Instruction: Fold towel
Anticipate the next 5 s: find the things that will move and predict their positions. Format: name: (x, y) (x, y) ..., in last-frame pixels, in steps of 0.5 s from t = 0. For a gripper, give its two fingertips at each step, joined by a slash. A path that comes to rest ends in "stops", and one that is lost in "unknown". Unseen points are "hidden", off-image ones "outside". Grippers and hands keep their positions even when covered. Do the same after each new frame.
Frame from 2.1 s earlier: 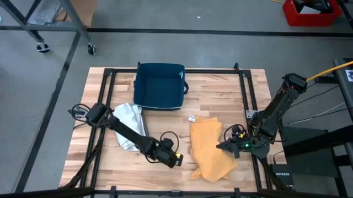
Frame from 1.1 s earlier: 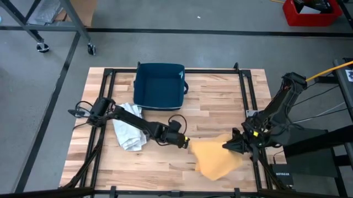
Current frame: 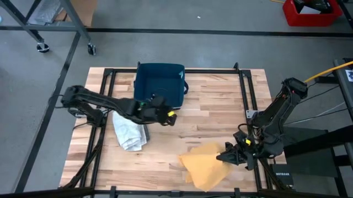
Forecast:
orange towel: (206, 166) (205, 162) (204, 147) (204, 145) (205, 141) (207, 135) (208, 130) (209, 127) (210, 124) stops
robot's left gripper: (171, 107)/(173, 108) (167, 102)/(170, 103) (168, 106)/(170, 107) (168, 108)/(170, 110) (168, 110)/(171, 112) (167, 112)/(169, 114) (163, 111)/(165, 114) (161, 111)/(163, 114) (162, 111)/(163, 114) (171, 109)/(173, 112) (194, 116)/(195, 119)
robot's right gripper: (216, 157)/(216, 157) (212, 155)/(212, 155) (212, 143)/(212, 142) (215, 136)/(215, 136) (213, 133)/(213, 133) (208, 123)/(212, 118) (214, 114)/(220, 109) (214, 115)/(220, 111) (216, 105)/(222, 102) (214, 119)/(219, 115) (210, 108)/(217, 104)

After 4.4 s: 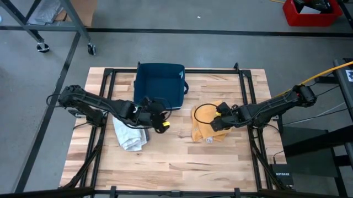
robot's left gripper: (165, 108)/(167, 111) (191, 116)/(192, 119) (201, 115)/(202, 117) (196, 115)/(198, 117) (195, 115)/(197, 117) (203, 121)/(204, 123) (199, 125)/(201, 127) (198, 130)/(199, 132) (198, 127)/(199, 129) (194, 126)/(195, 129) (190, 119)/(195, 122)
robot's right gripper: (215, 118)/(221, 114) (211, 110)/(217, 106) (208, 109)/(215, 105) (216, 113)/(222, 110) (213, 108)/(220, 106) (211, 109)/(217, 107) (214, 122)/(220, 120) (211, 129)/(218, 127) (207, 129)/(214, 126) (205, 131)/(211, 127) (220, 128)/(227, 125)

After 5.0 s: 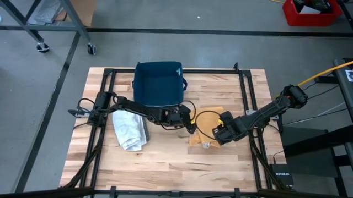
orange towel: (208, 127) (202, 130) (197, 133) (191, 135) (186, 135) (181, 135) stops
robot's left gripper: (190, 119)/(195, 122) (189, 124)/(193, 127) (185, 131)/(189, 134) (164, 136)/(167, 141) (156, 128)/(159, 134) (160, 128)/(164, 133) (155, 117)/(159, 122) (128, 106)/(133, 110) (118, 115)/(124, 118) (136, 127)/(141, 129) (155, 127)/(159, 130)
robot's right gripper: (220, 128)/(227, 125) (218, 132)/(225, 129) (210, 138)/(217, 135) (199, 144)/(205, 142) (189, 144)/(194, 141) (194, 140)/(199, 137) (198, 141)/(203, 138) stops

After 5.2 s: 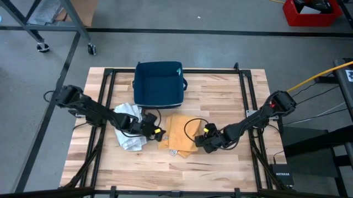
orange towel: (181, 135) (179, 136) (178, 136) (175, 136) (168, 134) (158, 128) (144, 125) (130, 124) (127, 128) (128, 130) (129, 130)
robot's left gripper: (162, 129)/(166, 132) (167, 135)/(171, 138) (168, 137)/(171, 139) (170, 137)/(170, 137) (164, 136)/(164, 136) (153, 132)/(153, 132) (140, 128)/(140, 128) (119, 119)/(119, 119) (114, 123)/(114, 124) (115, 125)/(117, 128) (114, 125)/(118, 129)
robot's right gripper: (198, 141)/(204, 140) (191, 140)/(196, 140) (187, 141)/(191, 141) (184, 141)/(185, 141) (177, 139)/(177, 139) (164, 129)/(164, 129) (149, 126)/(149, 125) (131, 126)/(131, 126) (132, 133)/(132, 133) (132, 137)/(135, 135) (137, 141)/(142, 138)

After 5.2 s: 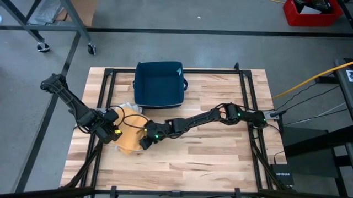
orange towel: (129, 130) (130, 130) (130, 130) (130, 130) (130, 130) (131, 131) (131, 131) (132, 131) (135, 132) (139, 133) (155, 139)
white towel: (129, 127) (129, 127) (129, 127) (129, 127) (129, 127) (129, 127) (129, 127) (130, 127) (132, 127) (134, 128) (148, 134)
robot's left gripper: (114, 125)/(118, 129) (114, 124)/(117, 127) (110, 123)/(113, 125) (120, 129)/(122, 130) (120, 131)/(122, 133) (117, 131)/(119, 133) (111, 123)/(113, 124) (111, 122)/(113, 124) (112, 125)/(115, 127) (120, 129)/(123, 130) (141, 140)/(143, 142)
robot's right gripper: (139, 143)/(144, 140) (143, 147)/(148, 142) (142, 135)/(147, 131) (133, 133)/(138, 129) (137, 135)/(142, 131) (141, 140)/(146, 135) (140, 139)/(145, 134) (148, 138)/(153, 133) (147, 138)/(152, 133) (153, 129)/(159, 124) (168, 120)/(174, 114)

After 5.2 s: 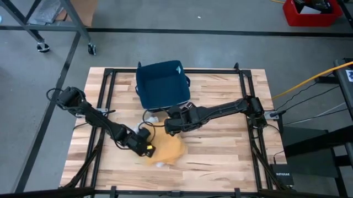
orange towel: (164, 143) (169, 144) (168, 144) (168, 144) (168, 144) (168, 144) (166, 148) (165, 151) stops
white towel: (156, 138) (158, 139) (158, 139) (158, 139) (158, 139) (158, 139) (160, 142) stops
robot's left gripper: (150, 147)/(152, 148) (160, 147)/(161, 149) (158, 133)/(159, 135) (155, 139)/(155, 141) (146, 145)/(147, 146) (147, 151)/(147, 151) (152, 145)/(152, 145) (154, 142)/(155, 142) (148, 142)/(149, 142) (142, 151)/(143, 151) (143, 151)/(143, 151)
robot's right gripper: (173, 119)/(179, 113) (184, 123)/(190, 117) (187, 138)/(192, 131) (179, 142)/(183, 134) (181, 133)/(183, 124) (176, 128)/(179, 121) (175, 137)/(179, 131) (173, 151)/(177, 146) (177, 138)/(183, 133) (200, 145)/(206, 140) (200, 146)/(206, 140)

